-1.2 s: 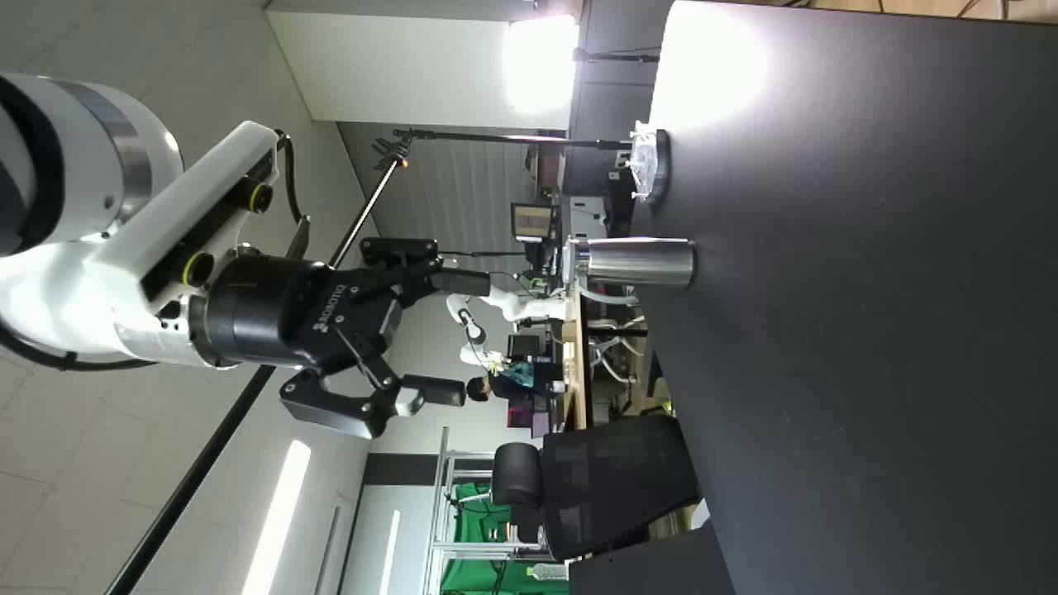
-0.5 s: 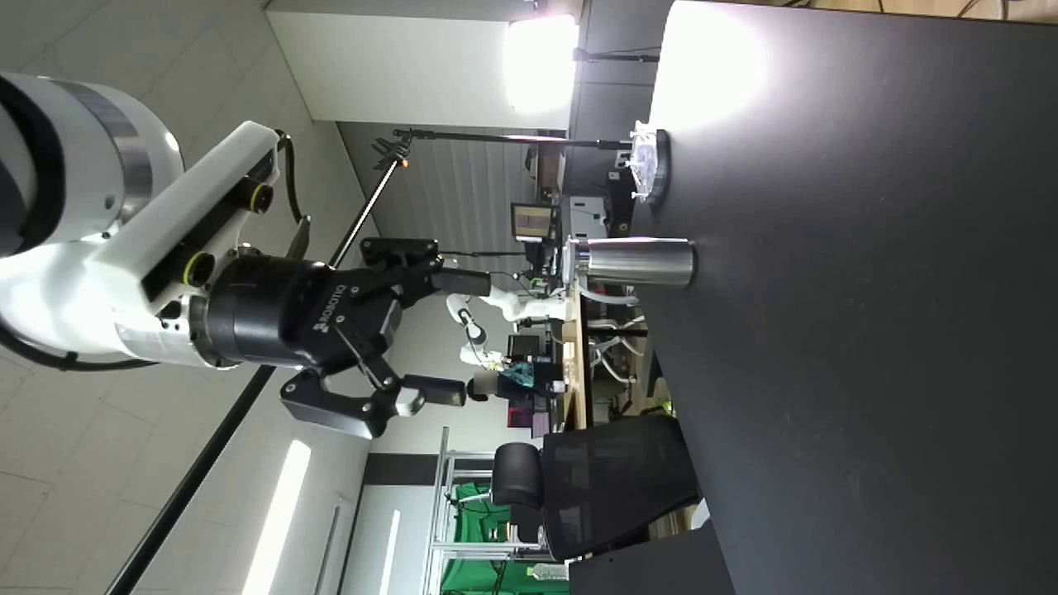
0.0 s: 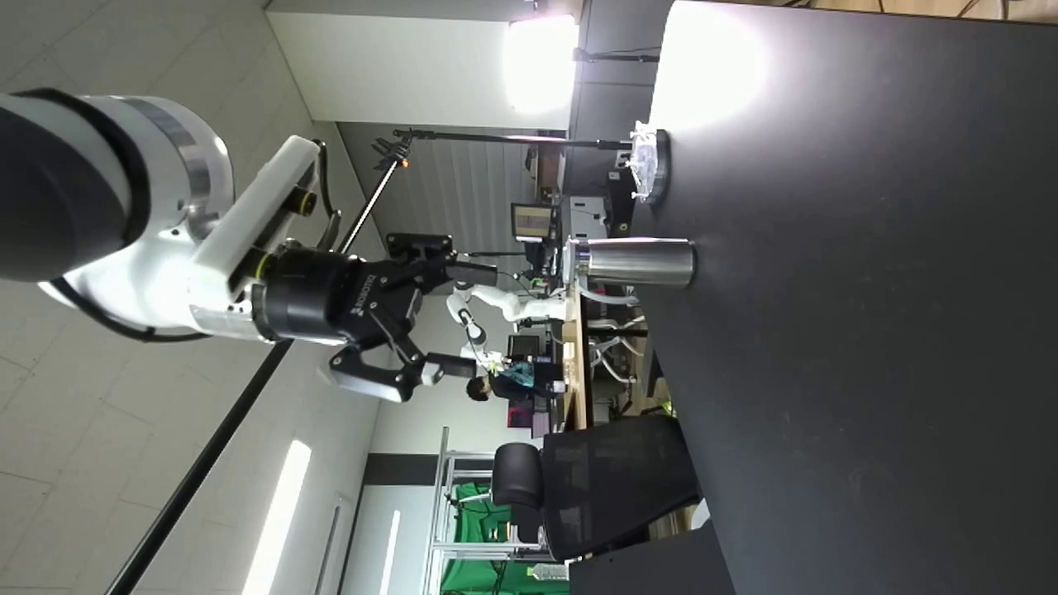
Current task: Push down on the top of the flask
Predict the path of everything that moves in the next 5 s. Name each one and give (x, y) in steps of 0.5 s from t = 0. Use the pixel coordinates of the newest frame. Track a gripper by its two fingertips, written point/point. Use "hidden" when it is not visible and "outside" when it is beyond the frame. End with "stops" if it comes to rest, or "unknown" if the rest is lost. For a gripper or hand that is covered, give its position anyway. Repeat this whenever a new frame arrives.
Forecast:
black robot gripper: (496, 276)/(474, 369) (501, 233)/(493, 279) (489, 227)/(486, 252) (477, 224)/(478, 231) (475, 226)/(477, 230) (477, 231)/(477, 234) (478, 235)/(478, 238) (503, 239)/(503, 244) (529, 244)/(529, 249) (546, 246)/(546, 251) (557, 245)/(557, 250)

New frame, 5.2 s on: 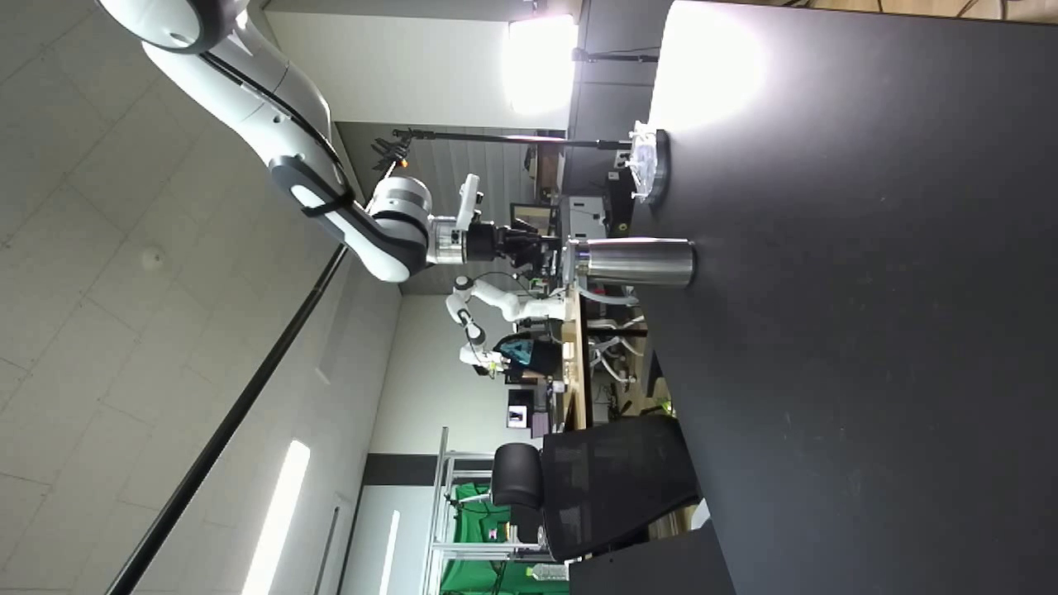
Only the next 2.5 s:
black robot gripper: (562, 245)/(562, 250) (567, 246)/(567, 251) (558, 247)/(558, 253) (549, 247)/(548, 255) (535, 247)/(533, 257) (507, 243)/(505, 260)

